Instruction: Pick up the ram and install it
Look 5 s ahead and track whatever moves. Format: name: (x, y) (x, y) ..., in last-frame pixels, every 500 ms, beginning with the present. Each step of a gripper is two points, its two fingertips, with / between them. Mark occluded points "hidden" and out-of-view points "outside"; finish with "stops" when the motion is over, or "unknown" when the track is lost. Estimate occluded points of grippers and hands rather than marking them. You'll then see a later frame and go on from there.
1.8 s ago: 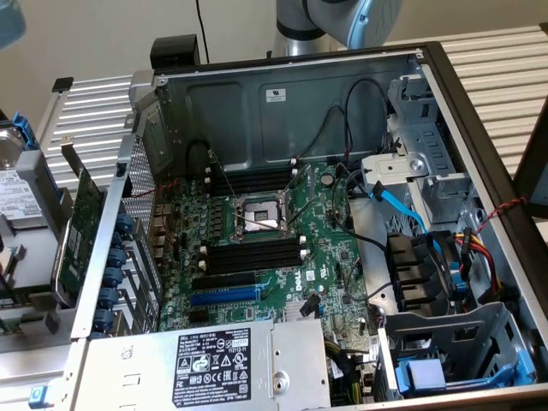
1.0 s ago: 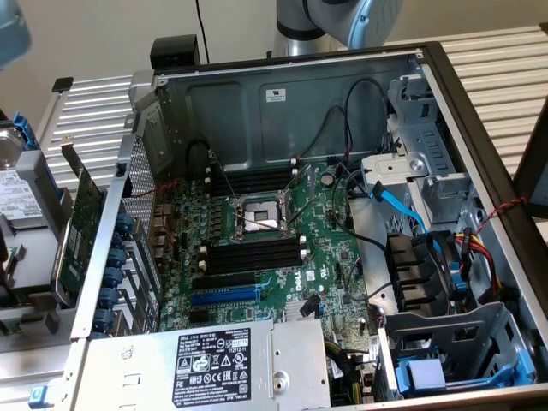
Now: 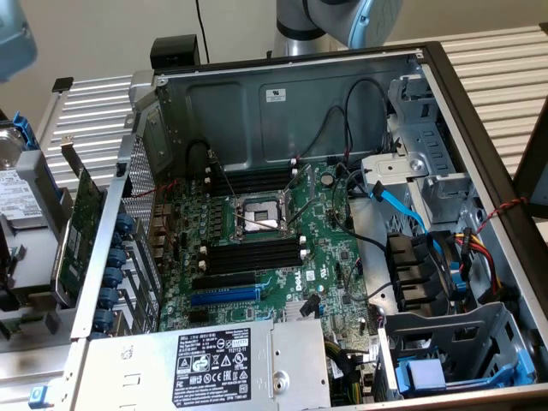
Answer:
green RAM stick: (0, 322) (0, 322) (0, 320) (0, 314) (0, 304) (0, 291) (0, 276) hidden hidden hidden hidden

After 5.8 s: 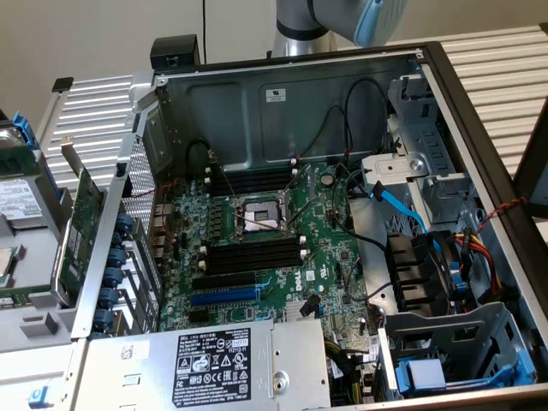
green RAM stick: (0, 167) (0, 159) (0, 155) (8, 147) (29, 143) (53, 140) (77, 136) (101, 134) (126, 131) (151, 129) (172, 123)
black two-finger gripper: outside outside (3, 155)/(4, 150) (22, 148)/(24, 143) (46, 143)/(48, 138) (70, 140)/(71, 135) (94, 136)/(96, 131) (119, 134)/(120, 129) (144, 131)/(145, 126) (170, 128)/(170, 123) (190, 122)/(191, 117)

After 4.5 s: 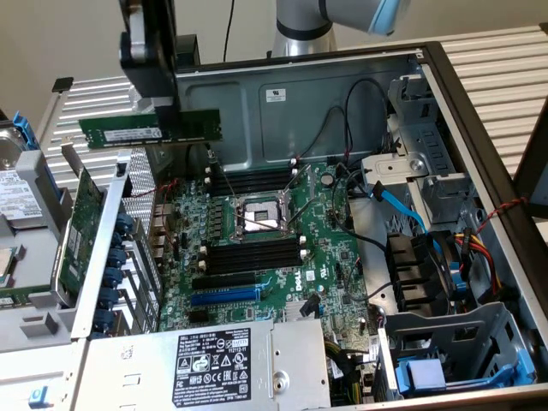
green RAM stick: (151, 129) (172, 123) (189, 117) (202, 111) (215, 105) (228, 99) (230, 100) (233, 101) (235, 102) (238, 103) (239, 111)
black two-finger gripper: (170, 128)/(170, 123) (190, 122)/(191, 117) (207, 116)/(208, 111) (220, 109)/(220, 104) (232, 103)/(233, 98) (245, 97)/(245, 92) (247, 98)/(247, 93) (249, 99)/(249, 94) (252, 100)/(252, 95) (254, 101)/(254, 96) (255, 108)/(255, 103)

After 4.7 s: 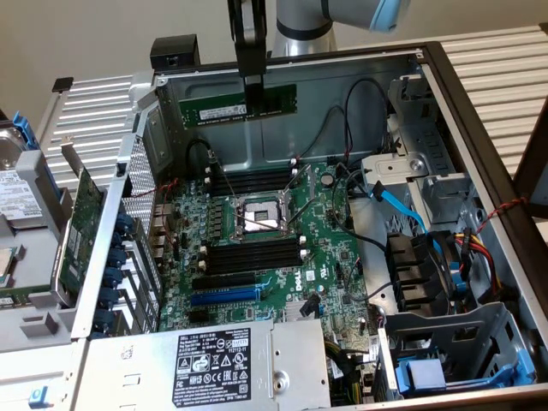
green RAM stick: (239, 106) (240, 114) (240, 120) (241, 126) (241, 129) (242, 133) (242, 136) (242, 141) (243, 146) (243, 152) (244, 159)
black two-finger gripper: (254, 104)/(254, 98) (255, 111)/(255, 106) (256, 118)/(256, 113) (256, 123)/(256, 118) (256, 127)/(256, 122) (257, 130)/(257, 125) (257, 134)/(257, 129) (257, 138)/(257, 133) (257, 144)/(257, 138) (258, 150)/(258, 144) (259, 156)/(259, 151)

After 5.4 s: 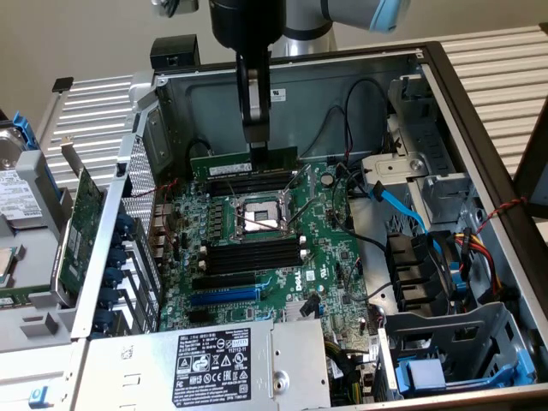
green RAM stick: (245, 164) (246, 169) (246, 173) (247, 177) (248, 180) (248, 182) (248, 183) (249, 187) (249, 191) (250, 195) (250, 199)
black two-finger gripper: (259, 162)/(259, 157) (260, 166)/(260, 161) (261, 170)/(261, 165) (261, 174)/(261, 169) (262, 177)/(262, 172) (262, 179)/(262, 174) (262, 181)/(262, 175) (263, 185)/(263, 180) (263, 189)/(263, 184) (263, 193)/(263, 188) (264, 197)/(264, 192)

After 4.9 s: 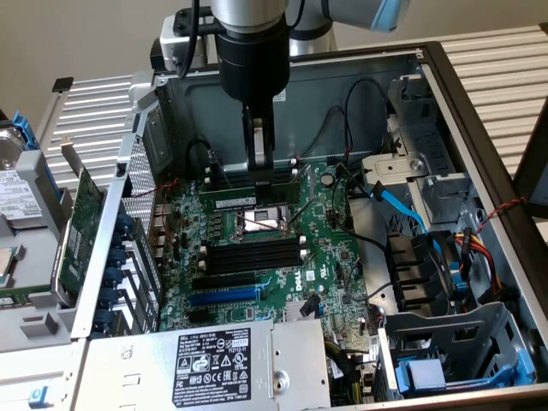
green RAM stick: (250, 199) (250, 202) (251, 206) (251, 210) (252, 213) (252, 216) (252, 218) (252, 220) (252, 223) stops
black two-finger gripper: (264, 196)/(264, 191) (264, 200)/(264, 195) (265, 203)/(265, 198) (265, 207)/(265, 202) (265, 211)/(265, 206) (265, 214)/(265, 209) (265, 216)/(265, 211) (265, 218)/(265, 213) (265, 220)/(265, 215) stops

